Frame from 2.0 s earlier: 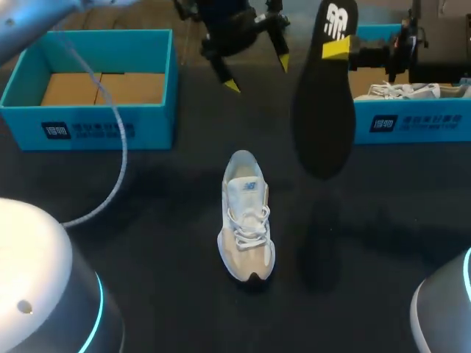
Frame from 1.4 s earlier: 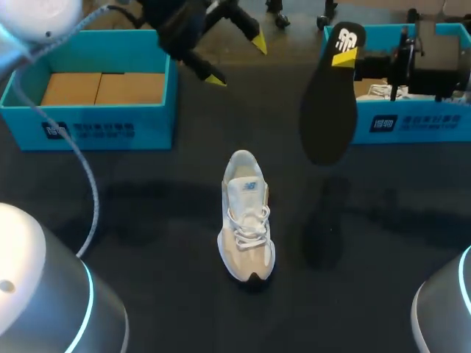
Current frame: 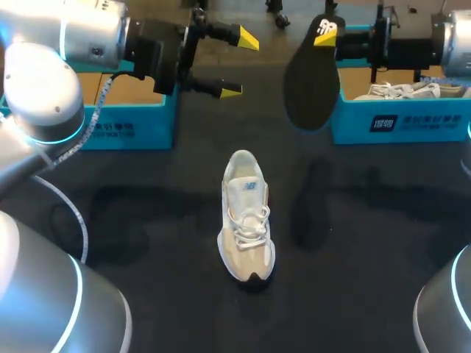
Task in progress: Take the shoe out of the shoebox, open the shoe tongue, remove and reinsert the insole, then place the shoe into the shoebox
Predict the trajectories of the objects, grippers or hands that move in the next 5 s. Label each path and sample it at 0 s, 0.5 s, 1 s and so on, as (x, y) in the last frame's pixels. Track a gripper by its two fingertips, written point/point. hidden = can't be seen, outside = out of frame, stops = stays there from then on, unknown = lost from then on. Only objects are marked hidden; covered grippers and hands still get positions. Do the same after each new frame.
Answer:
black and blue insole: (314, 74) (286, 78) (277, 84) (275, 85) (272, 83) (258, 86) (251, 81) (246, 69) (243, 63) (240, 57) (241, 75)
robot's left gripper: (257, 49)/(242, 88) (259, 56)/(253, 93) (264, 64)/(263, 91) (276, 78)/(276, 81) (273, 78)/(273, 80) (258, 84)/(258, 87) (254, 81)/(254, 84) (239, 56)/(239, 59) (233, 63)/(233, 66) (239, 58)/(239, 61) (241, 70)/(241, 71)
robot's right gripper: (314, 44)/(314, 46) (285, 49)/(285, 50) (277, 54)/(277, 55) (274, 57)/(274, 58) (281, 57)/(282, 76) (311, 73)/(312, 107) (326, 71)/(328, 104) stops

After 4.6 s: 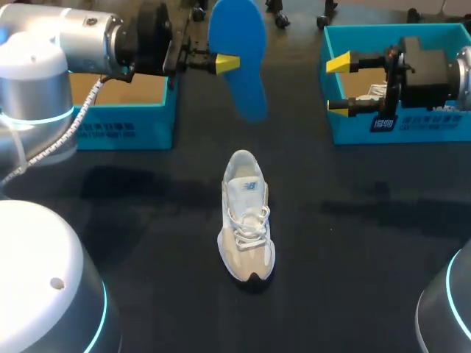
black and blue insole: (240, 56) (241, 80) (245, 102) (252, 118) (255, 123) (259, 119) (263, 114) stops
robot's left gripper: (240, 58)/(239, 60) (242, 75)/(241, 76) (242, 99)/(242, 99) (250, 105)/(250, 104) (253, 106)/(253, 103) (257, 101)/(257, 98) (260, 97)/(260, 94) stops
robot's right gripper: (326, 71)/(328, 104) (326, 71)/(328, 104) (325, 73)/(328, 106) (315, 74)/(323, 106) (300, 69)/(319, 98) (288, 53)/(317, 82) (276, 46)/(313, 73) (259, 42)/(304, 64) (248, 55)/(298, 65) (245, 66)/(295, 67) (238, 62)/(289, 62)

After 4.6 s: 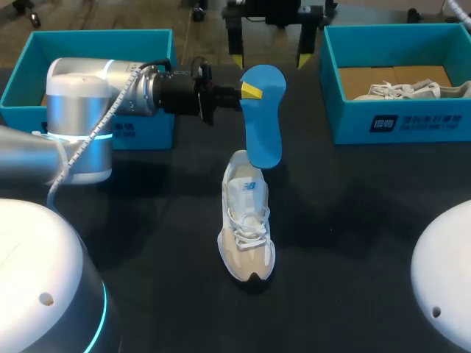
black and blue insole: (263, 115) (263, 115) (263, 115) (263, 115) (263, 115) (263, 114) (261, 103) (257, 83) (253, 65) (252, 60) (251, 54)
robot's left gripper: (261, 98)/(261, 95) (261, 98)/(261, 95) (261, 98)/(261, 95) (261, 98)/(261, 95) (261, 98)/(261, 95) (261, 98)/(261, 95) (258, 84)/(258, 82) (255, 78)/(255, 78) (250, 70)/(250, 71) (252, 67)/(252, 69) (251, 61)/(251, 64)
robot's right gripper: (244, 67)/(295, 66) (238, 61)/(289, 61) (264, 65)/(311, 72) (286, 70)/(327, 84) (301, 79)/(332, 99) (310, 86)/(327, 111) (316, 89)/(323, 116) stops

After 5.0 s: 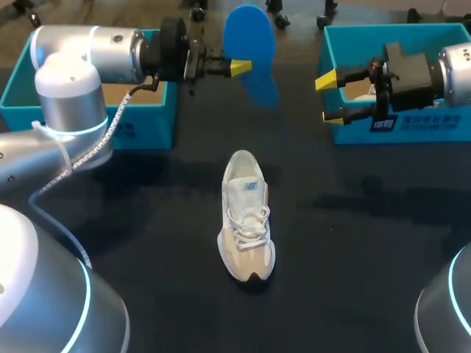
black and blue insole: (251, 54) (244, 65) (238, 65) (239, 67) (246, 66) (253, 74) (259, 80) (264, 81) (266, 80) (269, 79) (272, 77)
robot's left gripper: (251, 61)/(251, 64) (244, 67)/(244, 70) (239, 63)/(239, 66) (239, 67)/(239, 69) (246, 75)/(246, 76) (252, 81)/(252, 82) (258, 84)/(258, 86) (263, 85)/(263, 86) (266, 82)/(266, 84) (266, 84)/(266, 88) (247, 74)/(245, 104)
robot's right gripper: (316, 88)/(323, 116) (316, 89)/(323, 116) (316, 88)/(323, 116) (315, 87)/(323, 115) (291, 89)/(299, 115) (278, 85)/(286, 109) (271, 88)/(278, 108) (269, 95)/(272, 104) (267, 97)/(269, 104) (267, 100)/(267, 101) (270, 99)/(270, 100)

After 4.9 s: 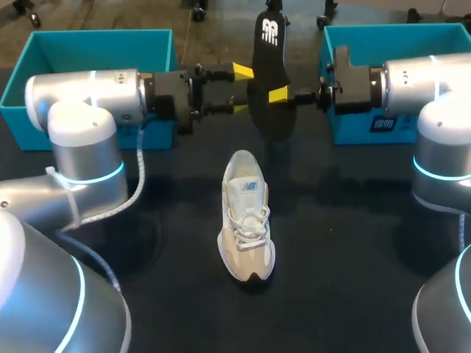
black and blue insole: (272, 77) (272, 75) (272, 75) (273, 77) (272, 82) (265, 88) (261, 91) (252, 99) (242, 107) (242, 110) (242, 122)
robot's left gripper: (252, 76)/(250, 99) (236, 84)/(235, 124) (236, 83)/(235, 123) (230, 89)/(228, 131) (213, 125)/(206, 166) (211, 147)/(199, 184) (209, 166)/(198, 200) (214, 170)/(207, 204) (216, 168)/(209, 200) stops
robot's right gripper: (269, 99)/(270, 99) (270, 100)/(270, 100) (271, 100)/(271, 100) (272, 102)/(272, 102) (271, 110)/(271, 110) (264, 118)/(264, 118) (260, 119)/(260, 119) (255, 126)/(255, 126) (239, 134)/(239, 134) (240, 136)/(240, 135) (239, 146)/(239, 146)

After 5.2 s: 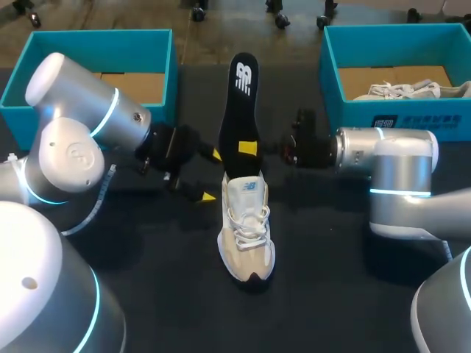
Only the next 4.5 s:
black and blue insole: (241, 123) (238, 125) (241, 126) (241, 135) (241, 144) (241, 152) (243, 157) stops
robot's right gripper: (239, 147)/(239, 146) (235, 149)/(235, 148) (239, 150)/(239, 149) (240, 158)/(240, 158) (239, 166)/(239, 166) (240, 175)/(240, 175) (240, 183)/(240, 182) (239, 183)/(239, 181) (236, 176)/(237, 172) (233, 164)/(234, 162)

